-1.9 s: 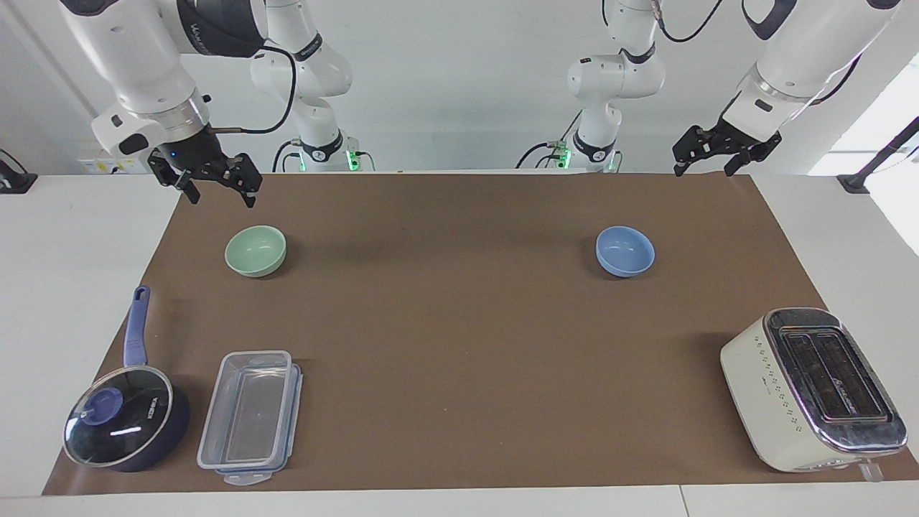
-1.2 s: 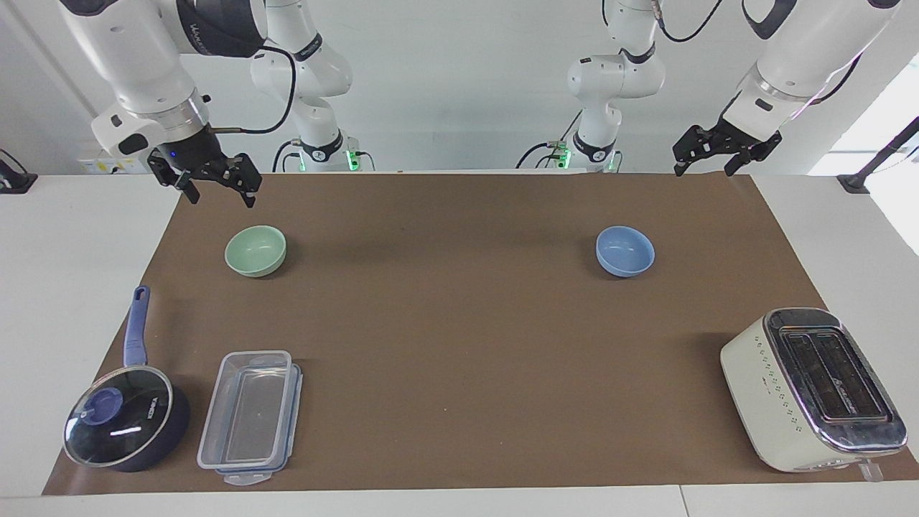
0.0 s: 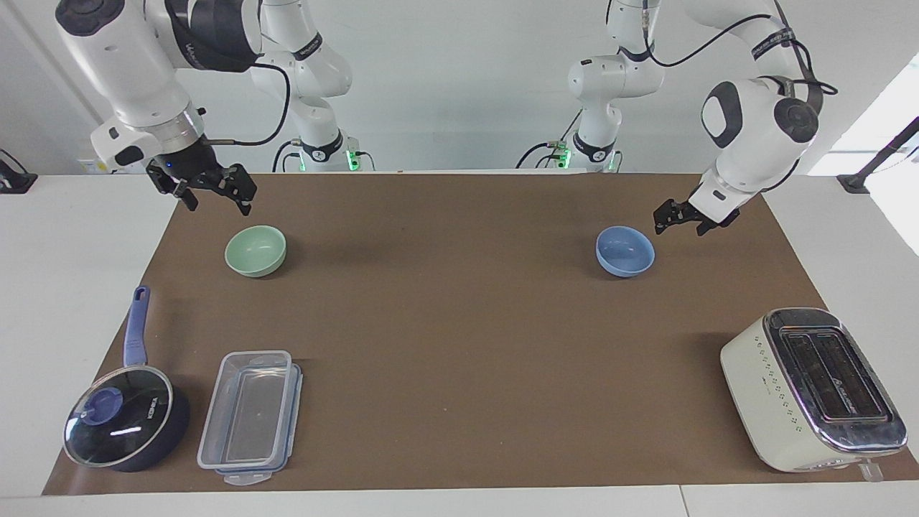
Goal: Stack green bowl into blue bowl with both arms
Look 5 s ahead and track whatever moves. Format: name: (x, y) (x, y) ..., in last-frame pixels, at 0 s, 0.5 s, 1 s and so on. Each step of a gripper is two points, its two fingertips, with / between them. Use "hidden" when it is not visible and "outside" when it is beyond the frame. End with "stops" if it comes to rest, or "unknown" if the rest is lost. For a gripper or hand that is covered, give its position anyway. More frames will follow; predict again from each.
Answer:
green bowl: (256, 251) (256, 251) (256, 251) (256, 251) (257, 251) (255, 250) (242, 248) (258, 234) (328, 232) (395, 231) (445, 233)
blue bowl: (625, 251) (625, 251) (625, 251) (625, 250) (623, 246) (562, 247) (469, 244) (459, 251) stops
robot's left gripper: (659, 233)/(698, 234) (646, 247)/(682, 250) (642, 250)/(671, 254) (649, 253)/(652, 254) (652, 251)/(653, 251) (583, 248)/(584, 248) (495, 244)/(496, 244) (485, 252)/(487, 252) (487, 245)/(511, 245) (620, 230)/(659, 225) (667, 199)/(712, 196)
robot's right gripper: (196, 208)/(245, 213) (201, 226)/(244, 230) (200, 241)/(240, 242) (206, 251)/(244, 251) (222, 254)/(240, 252) (228, 254)/(230, 254) (210, 250)/(212, 250) (223, 236)/(225, 236) (293, 234)/(295, 234) (363, 226)/(365, 226) (416, 237)/(418, 237)

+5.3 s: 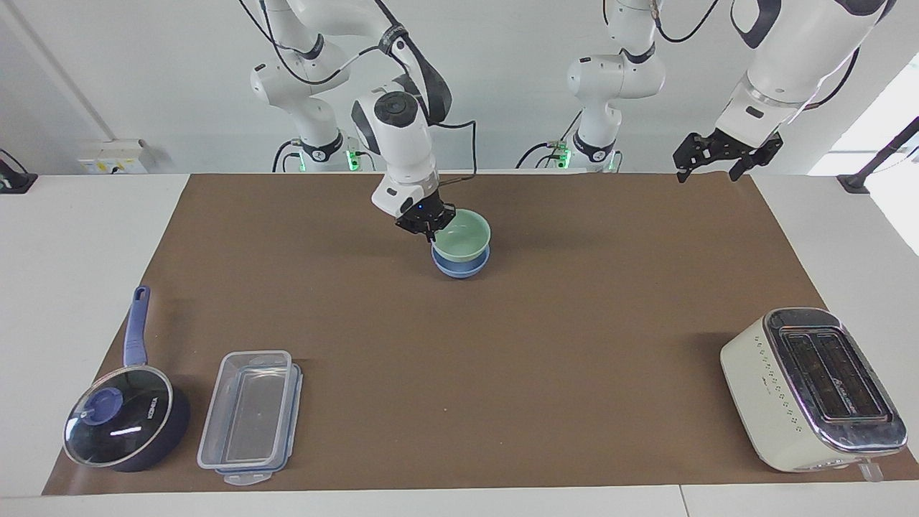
robot's left gripper: (684, 179)/(733, 177) (686, 198)/(733, 196) (685, 190)/(731, 189) stops
robot's right gripper: (431, 240)/(432, 240) (428, 244)/(429, 244) (428, 244)/(430, 244) (429, 245)/(431, 244) (430, 245)/(432, 245) (433, 244)/(434, 244) (428, 245)/(441, 242) (386, 236)/(426, 230) (307, 228)/(350, 229) (250, 218)/(295, 224) (219, 208)/(266, 215)

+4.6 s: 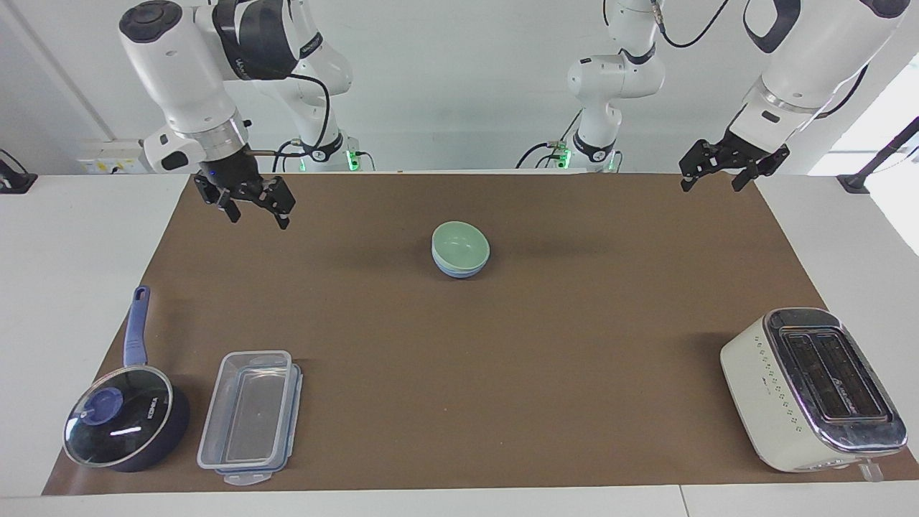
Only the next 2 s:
robot's right gripper: (240, 219)/(285, 226) (216, 205)/(264, 212) stops

